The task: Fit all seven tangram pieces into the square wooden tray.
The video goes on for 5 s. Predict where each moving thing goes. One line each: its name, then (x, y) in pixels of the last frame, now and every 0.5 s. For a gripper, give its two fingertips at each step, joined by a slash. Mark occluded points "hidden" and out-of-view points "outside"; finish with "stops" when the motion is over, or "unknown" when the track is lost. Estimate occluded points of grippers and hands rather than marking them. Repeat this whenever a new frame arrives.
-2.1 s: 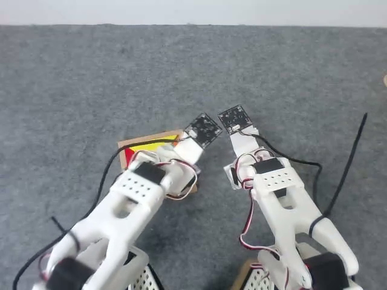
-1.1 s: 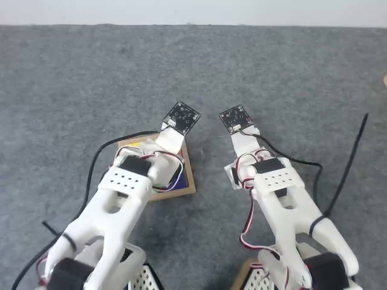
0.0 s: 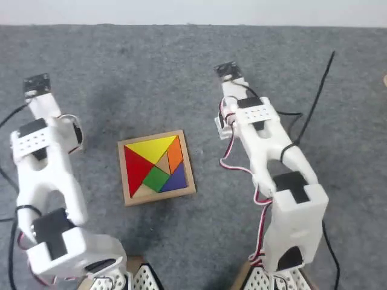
blue triangle tangram piece: hidden hidden hidden (246, 146) (239, 147) (232, 148) (226, 149) (183, 163) hidden (143, 192) (143, 192)
left gripper: (74, 142)/(67, 144) (73, 142)/(66, 144) (72, 142)/(65, 144) (71, 142)/(64, 144) (65, 143)/(58, 146) (59, 144)/(52, 147) (53, 145)/(46, 149) outside outside outside (58, 150)/(51, 153)
right gripper: (233, 136)/(245, 131) (235, 138)/(247, 134) (236, 141)/(249, 136) (238, 143)/(250, 139) (232, 143)/(244, 142) (226, 144)/(238, 144) (220, 144)/(232, 147) (163, 169)/(174, 173) (146, 178)/(157, 183) (178, 160)/(191, 165) (264, 156)/(275, 154)

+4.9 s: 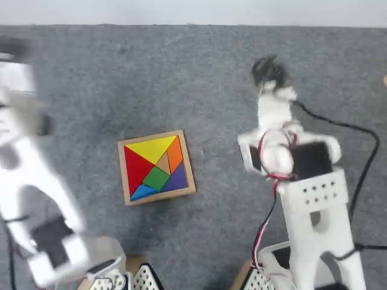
left gripper: (39, 140)/(32, 144) (134, 192)/(128, 187) (136, 189)/(130, 184) (137, 186)/(132, 182) (137, 183)/(131, 179) (130, 178)/(123, 175) (134, 176)/(127, 174) stops
right gripper: (264, 148)/(276, 146) (265, 190)/(273, 187) (266, 190)/(273, 187) (266, 190)/(273, 187) (269, 190)/(276, 187) (282, 188)/(289, 186) (296, 195)/(304, 194) (301, 196)/(308, 196) stops

